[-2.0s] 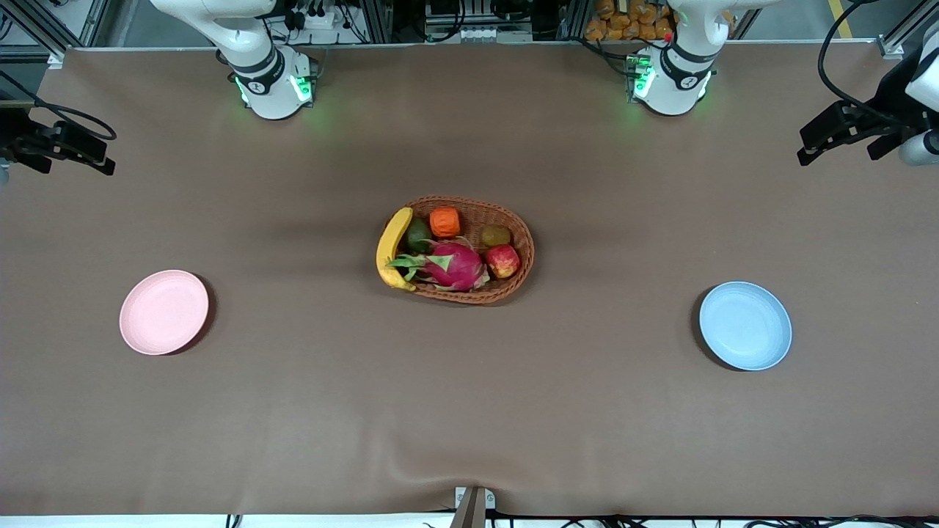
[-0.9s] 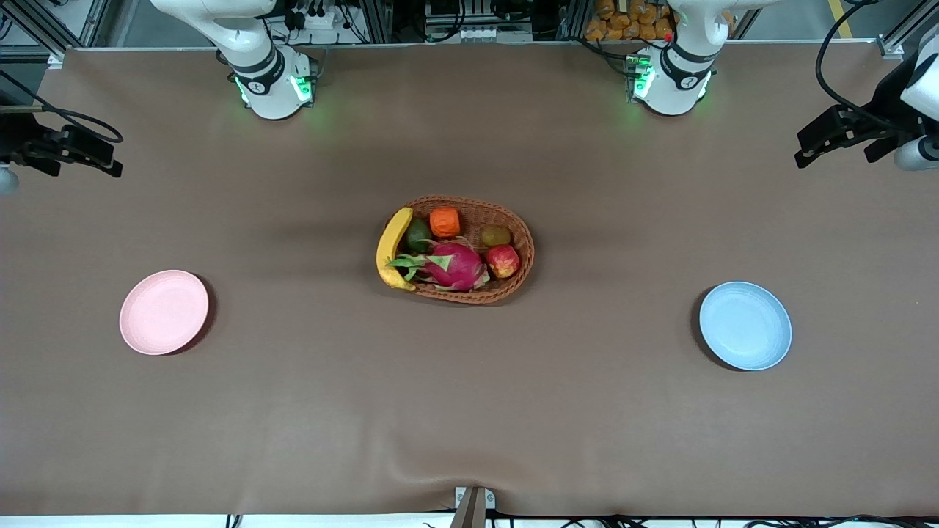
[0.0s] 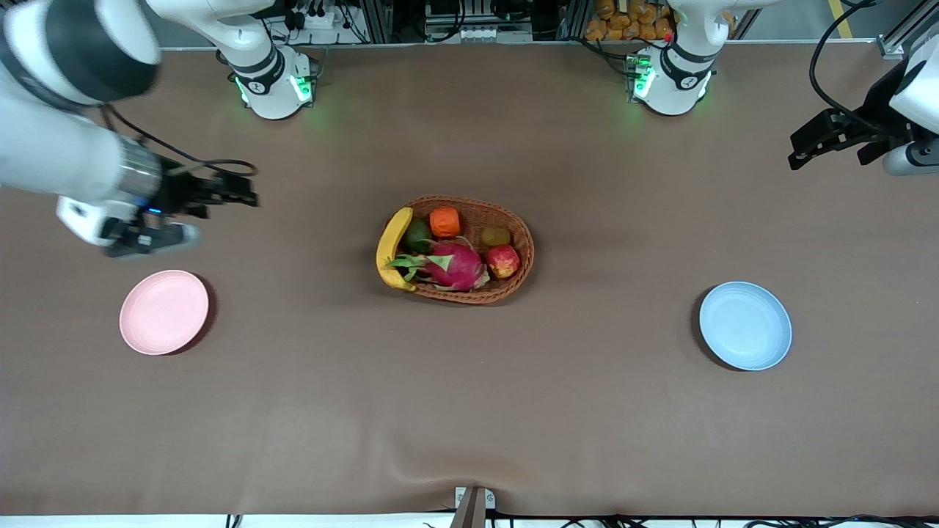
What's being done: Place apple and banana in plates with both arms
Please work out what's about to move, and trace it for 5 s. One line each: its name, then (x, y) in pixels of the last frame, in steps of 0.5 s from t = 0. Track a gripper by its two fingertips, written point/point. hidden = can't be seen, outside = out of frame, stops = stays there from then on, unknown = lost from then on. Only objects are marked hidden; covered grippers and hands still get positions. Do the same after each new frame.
yellow banana: (392, 249) (392, 249) (392, 249) (392, 249) (392, 249) (392, 249) (361, 257) (313, 268) (266, 280) (214, 280) (163, 280)
robot's left gripper: (794, 165)/(857, 159) (792, 165)/(855, 160) (785, 170)/(847, 164) (772, 176)/(833, 171) (749, 181)/(810, 179) (747, 183)/(808, 181) (733, 183)/(794, 183) (612, 214)/(664, 215) (529, 237)/(575, 233) (505, 262)/(541, 241) (496, 271)/(526, 246)
robot's right gripper: (209, 211)/(255, 200) (304, 241)/(347, 232) (345, 247)/(386, 242) (348, 241)/(386, 239) (364, 243)/(402, 245) (369, 249)/(401, 251) (376, 254)/(392, 255) (342, 263)/(358, 265) (258, 282)/(274, 284) (172, 287)/(187, 287) (152, 284)/(167, 283)

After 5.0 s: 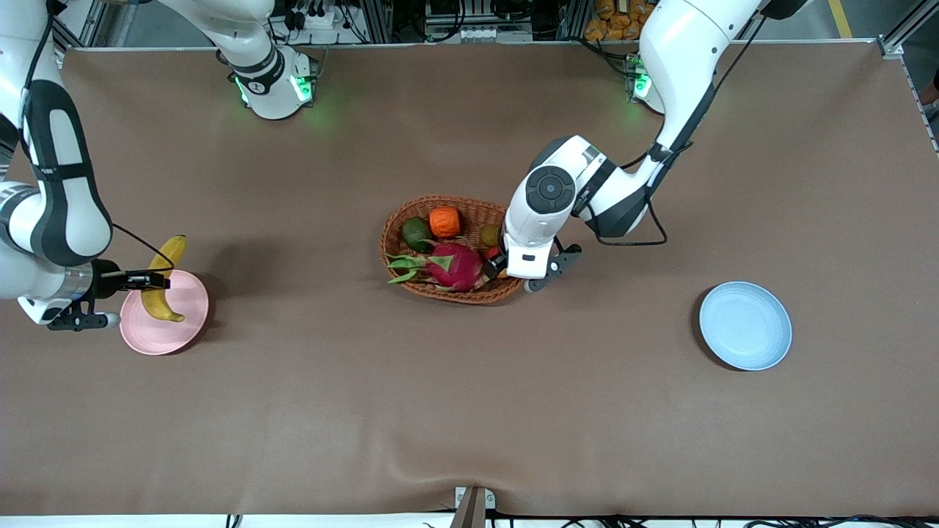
yellow banana: (160, 280) (159, 289) (156, 296) (158, 300) stops
red apple: (502, 261) (502, 261) (502, 261) (501, 262) (521, 270) (579, 284) (637, 298) (690, 304) (733, 303) (741, 305) (736, 320)
robot's left gripper: (495, 271)/(525, 246) (489, 263)/(519, 240) (490, 271)/(519, 249) (494, 269)/(514, 253) (493, 273)/(514, 257) (546, 279)/(570, 262) (628, 306)/(656, 292) (676, 310)/(706, 300) (725, 309)/(755, 303) (739, 302)/(767, 300) (734, 321)/(759, 322)
robot's right gripper: (152, 285)/(167, 284) (151, 294)/(166, 292) (148, 301)/(163, 300) (144, 304)/(163, 302) (133, 306)/(167, 302) (145, 305)/(180, 302) (172, 297)/(208, 297) (190, 293)/(226, 293) (188, 292)/(225, 291) (177, 285)/(216, 284) (152, 266)/(194, 263)

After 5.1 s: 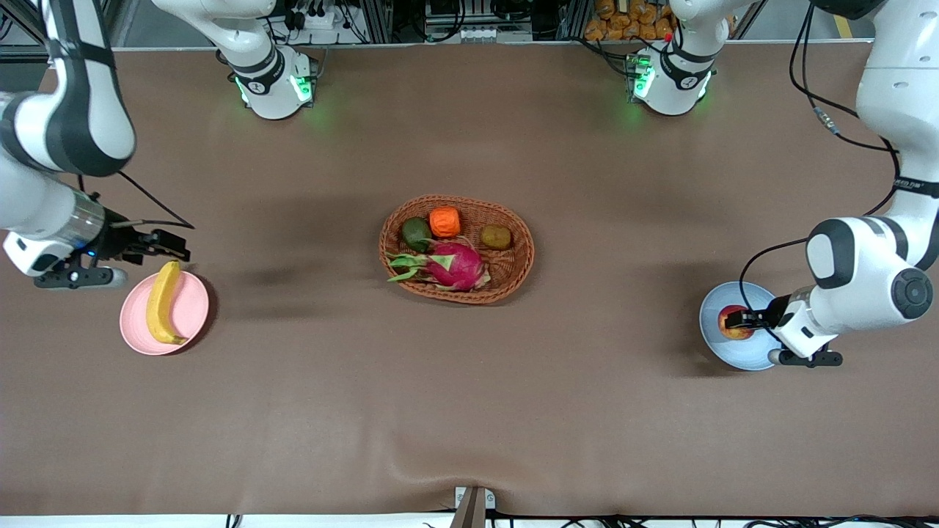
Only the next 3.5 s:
robot's left gripper: (730, 325)/(754, 325) (739, 331)/(779, 333) (778, 266)/(835, 268) (782, 235)/(843, 236) (778, 202)/(844, 203) (785, 183)/(851, 180) (790, 165)/(855, 161) (792, 159)/(857, 155)
robot's right gripper: (143, 260)/(187, 257) (142, 239)/(193, 239) (78, 221)/(133, 225) (37, 206)/(93, 206) (49, 211)/(105, 212) (44, 215)/(101, 218) (28, 213)/(85, 218) (33, 214)/(89, 218)

